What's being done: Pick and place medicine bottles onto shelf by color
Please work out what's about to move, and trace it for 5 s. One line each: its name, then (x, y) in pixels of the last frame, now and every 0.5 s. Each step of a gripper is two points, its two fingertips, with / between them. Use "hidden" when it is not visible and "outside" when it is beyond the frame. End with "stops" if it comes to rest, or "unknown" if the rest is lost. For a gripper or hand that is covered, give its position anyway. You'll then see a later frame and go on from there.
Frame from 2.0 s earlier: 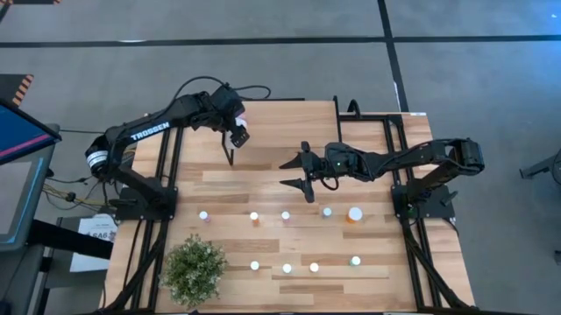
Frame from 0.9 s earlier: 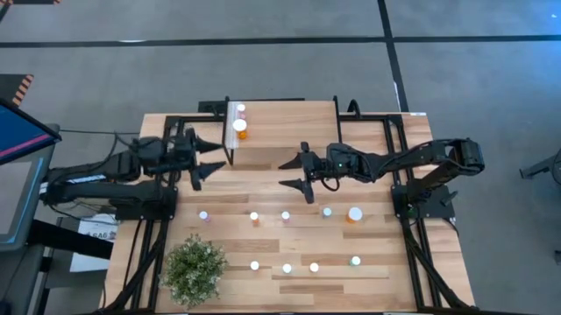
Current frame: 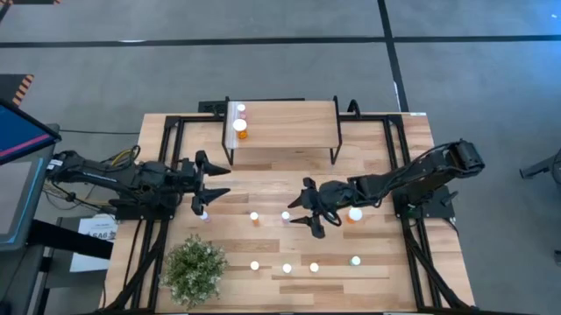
small pink bottle with white cap: (286, 218) (286, 218) (289, 222) (291, 224) (291, 223) hidden hidden hidden hidden hidden (302, 227)
robot's right gripper: (290, 222)/(288, 207) (286, 226)/(285, 212) (284, 224)/(284, 210) (289, 221)/(293, 208) (290, 219)/(297, 208) (289, 223)/(297, 214) (287, 223)/(294, 214) (290, 222)/(297, 212) (298, 225)/(306, 215) (295, 226)/(303, 216) (295, 229)/(301, 219)

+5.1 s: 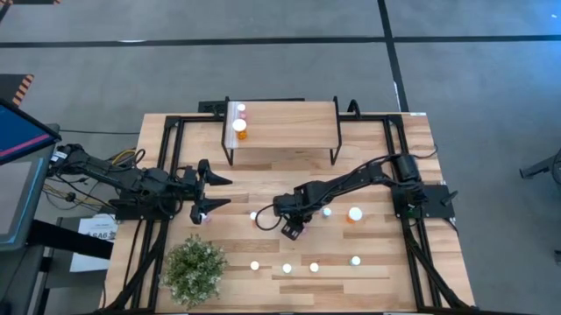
small pink bottle with white cap: (302, 227) (294, 220) (266, 189) (261, 144) (263, 123) (265, 114) (267, 114) stops
robot's right gripper: (295, 228)/(301, 219) (290, 225)/(293, 219) (261, 195)/(263, 188) (257, 133)/(261, 126) (258, 118)/(262, 112) (261, 116)/(265, 111) (262, 116)/(266, 110) (265, 115)/(269, 109) (264, 117)/(270, 108) (266, 118)/(273, 108) (273, 118)/(280, 107)

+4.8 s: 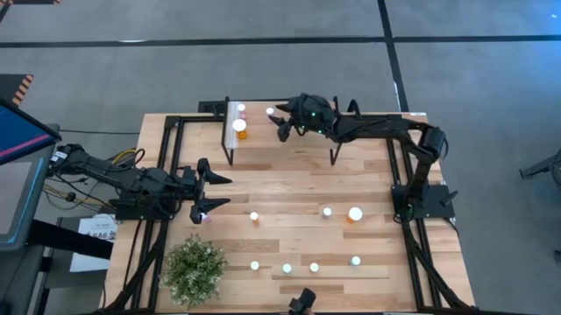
robot's right gripper: (269, 117)/(276, 107) (276, 127)/(282, 115) (280, 171)/(283, 156) (296, 213)/(295, 196) (324, 218)/(325, 204) (347, 216)/(352, 201) (350, 213)/(356, 200) (354, 217)/(360, 204) (352, 218)/(362, 201) (352, 221)/(361, 205) (353, 221)/(360, 207)

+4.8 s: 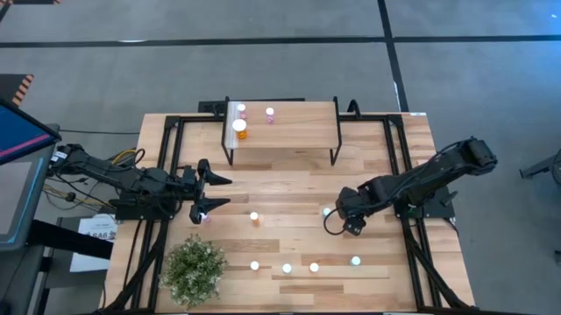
large orange bottle with white cap: hidden hidden hidden (349, 211) (334, 185) (316, 143) (317, 131) (318, 120) (319, 113) stops
robot's left gripper: (232, 183)/(230, 199) (232, 183)/(231, 199) (232, 183)/(231, 199) (232, 182)/(231, 199) (232, 182)/(231, 199) (232, 182)/(230, 199) (232, 182)/(231, 199) (232, 183)/(231, 199) (232, 183)/(231, 199) (231, 183)/(230, 199) (221, 175)/(225, 189)
robot's right gripper: (351, 220)/(359, 206) (351, 222)/(358, 208) (352, 219)/(357, 210) (350, 216)/(355, 207) (330, 193)/(335, 183) (309, 141)/(315, 132) (310, 118)/(317, 110) (314, 118)/(323, 111) (314, 117)/(325, 108) (325, 106)/(336, 95) (321, 137)/(327, 121)

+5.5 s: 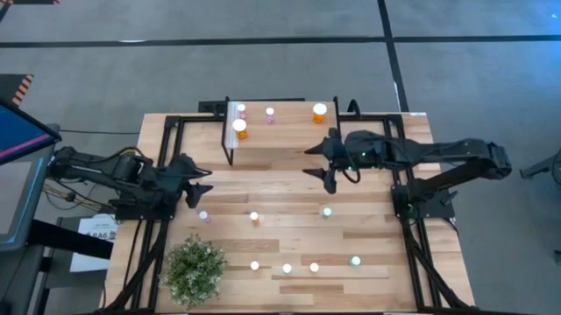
small pink bottle with white cap: (205, 217) hidden hidden hidden hidden hidden (216, 207) (225, 179) (250, 147) (257, 130) (253, 123)
robot's left gripper: (206, 175)/(212, 187) (205, 194)/(212, 206) (199, 204)/(206, 216) (201, 209)/(208, 222) (201, 212)/(207, 223) (203, 215)/(205, 222) (211, 210)/(213, 215) (223, 177)/(224, 182) (245, 145)/(247, 151) (253, 128)/(255, 133) (252, 122)/(254, 127)
robot's right gripper: (302, 170)/(305, 152) (300, 178)/(302, 159) (301, 183)/(302, 164) (300, 183)/(301, 163) (300, 182)/(301, 163) (299, 181)/(300, 162) (298, 181)/(299, 162) (292, 180)/(294, 161) (292, 180)/(294, 161) (294, 183)/(295, 164) (294, 184)/(296, 165)

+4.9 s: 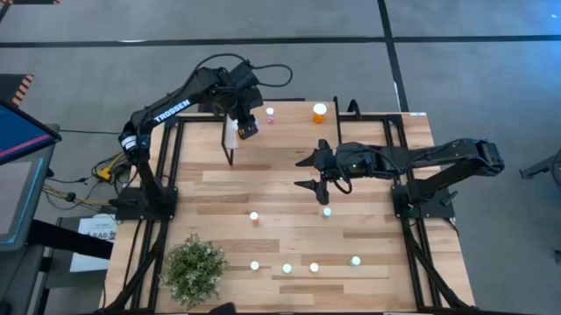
robot's left gripper: (251, 122)/(253, 126) (253, 127)/(255, 131) (252, 125)/(255, 131) (250, 122)/(252, 128) (248, 119)/(250, 127) (241, 146)/(242, 156) (231, 182)/(229, 191) (232, 194)/(231, 202) stops
robot's right gripper: (294, 184)/(296, 165) (295, 184)/(297, 166) (295, 184)/(297, 166) (295, 184)/(297, 166) (296, 189)/(297, 171) (295, 193)/(296, 174) (295, 199)/(295, 179) (299, 214)/(298, 196) (306, 225)/(304, 206) (324, 230)/(325, 212) (327, 214)/(332, 198)

